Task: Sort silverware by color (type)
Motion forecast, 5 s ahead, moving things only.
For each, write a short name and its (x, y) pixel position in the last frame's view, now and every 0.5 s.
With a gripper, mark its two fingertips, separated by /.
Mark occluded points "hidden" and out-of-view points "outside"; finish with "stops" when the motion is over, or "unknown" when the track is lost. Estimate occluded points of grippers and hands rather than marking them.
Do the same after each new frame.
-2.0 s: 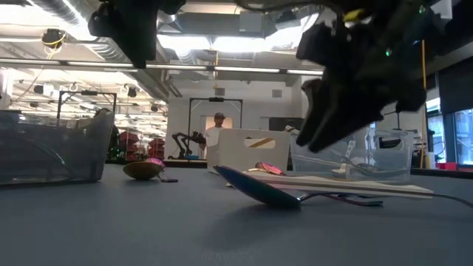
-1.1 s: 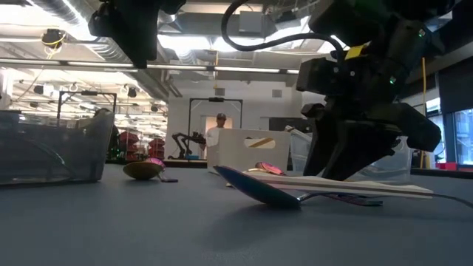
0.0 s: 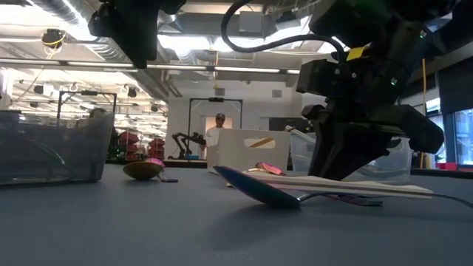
slender gold spoon: (296, 182) (296, 181) (275, 129) (281, 103) (274, 109) (267, 115) (266, 125) (269, 137) stops
robot's right gripper: (319, 189)/(312, 184) (316, 193)/(315, 192) (293, 135)/(293, 134) (283, 106)/(283, 106) (267, 116)/(267, 116) (260, 115)/(261, 115) (265, 132)/(265, 133) (263, 135)/(264, 135) (254, 131)/(260, 133) stops

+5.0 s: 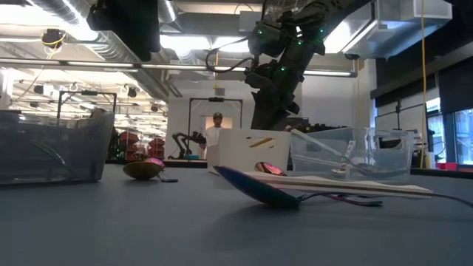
dark gold spoon: (143, 171) (143, 171) (143, 171) (143, 171) (143, 171) (143, 171) (143, 171) (143, 171) (143, 171) (137, 170) (130, 170)
robot's left gripper: (148, 61)/(155, 53) (165, 65)/(174, 57) (176, 78)/(186, 73) (177, 92)/(188, 87) (146, 132)/(159, 130) (156, 150)/(169, 147) (156, 157)/(170, 153) (153, 169)/(167, 166) (151, 178)/(165, 176) (151, 179)/(165, 177) (153, 179)/(159, 178)
robot's right gripper: (254, 131)/(261, 133) (265, 108)/(271, 112) (300, 65)/(303, 71) (329, 34)/(328, 39) (344, 74)/(340, 76) (350, 85)/(343, 89) (349, 85)/(343, 88) (347, 82)/(340, 85) stops

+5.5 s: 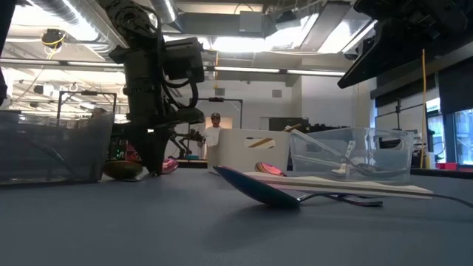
pink iridescent spoon: (155, 171) (177, 158) (198, 145) (206, 122) (192, 87) (102, 72) (52, 80) (31, 103) (33, 141) (33, 164) (33, 164)
robot's left gripper: (156, 179)/(157, 178) (168, 165)/(168, 165) (200, 143)/(201, 143) (214, 125)/(214, 125) (208, 104)/(208, 103) (115, 60)/(116, 60) outside outside outside outside outside

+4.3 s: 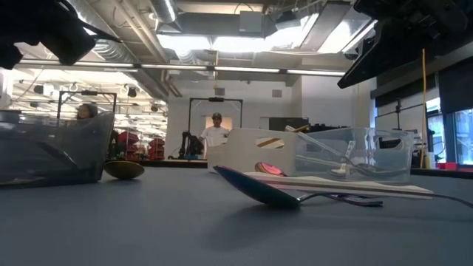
robot's left gripper: outside outside outside (57, 78)/(54, 61) (111, 76)/(110, 61) (112, 76)/(110, 62) (113, 75)/(111, 60) (116, 73)/(114, 57) (125, 71)/(125, 56) stops
robot's right gripper: (347, 82)/(340, 85) (347, 82)/(340, 85) (346, 81)/(340, 85) (346, 81)/(340, 85) (352, 81)/(344, 86) (360, 70)/(352, 84) outside/(377, 18) outside/(422, 34) (456, 129)/(411, 135) (458, 160)/(417, 159) (445, 169)/(410, 169)

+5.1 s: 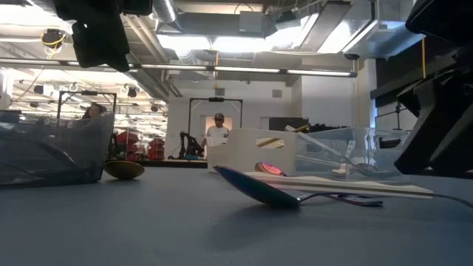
white-handled silver spoon: (373, 190) (373, 190) (373, 190) (368, 115) (356, 40) (346, 66) (343, 118) (341, 126) (341, 128) (347, 154) (347, 154)
robot's right gripper: (444, 169)/(409, 169) (459, 221)/(418, 209) (436, 215)/(431, 213) (411, 126)/(410, 126) (355, 32)/(355, 33) (343, 72)/(343, 72) (345, 123)/(345, 123) (341, 130)/(342, 130) (340, 130)/(342, 130) (337, 130)/(345, 131) (336, 129)/(346, 131)

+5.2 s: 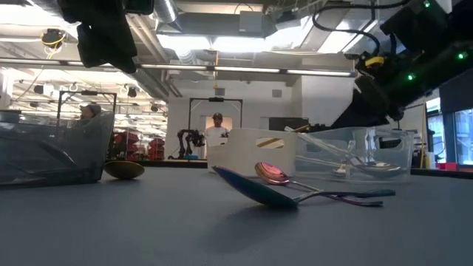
blue iridescent spoon: (296, 194) (296, 194) (296, 194) (296, 194) (296, 194) (296, 194) (296, 194) (302, 194) (310, 194) (279, 165) (230, 87)
robot's left gripper: (133, 72)/(133, 58) (133, 72)/(133, 58) (134, 71)/(134, 57) (135, 70)/(135, 56) (136, 70)/(136, 56) (136, 69)/(137, 55) (136, 69)/(137, 55) (137, 69)/(137, 55) (137, 69)/(137, 55) (126, 57)/(124, 40) (117, 13)/outside
robot's right gripper: (333, 127)/(343, 129) (307, 45)/(305, 64) (332, 8)/(314, 41) (343, 72)/(313, 97) (325, 138)/(296, 148) (327, 185)/(298, 173) (331, 209)/(307, 194) (328, 218)/(318, 212) (323, 216)/(322, 215) (293, 184)/(292, 184) (222, 87)/(222, 88)

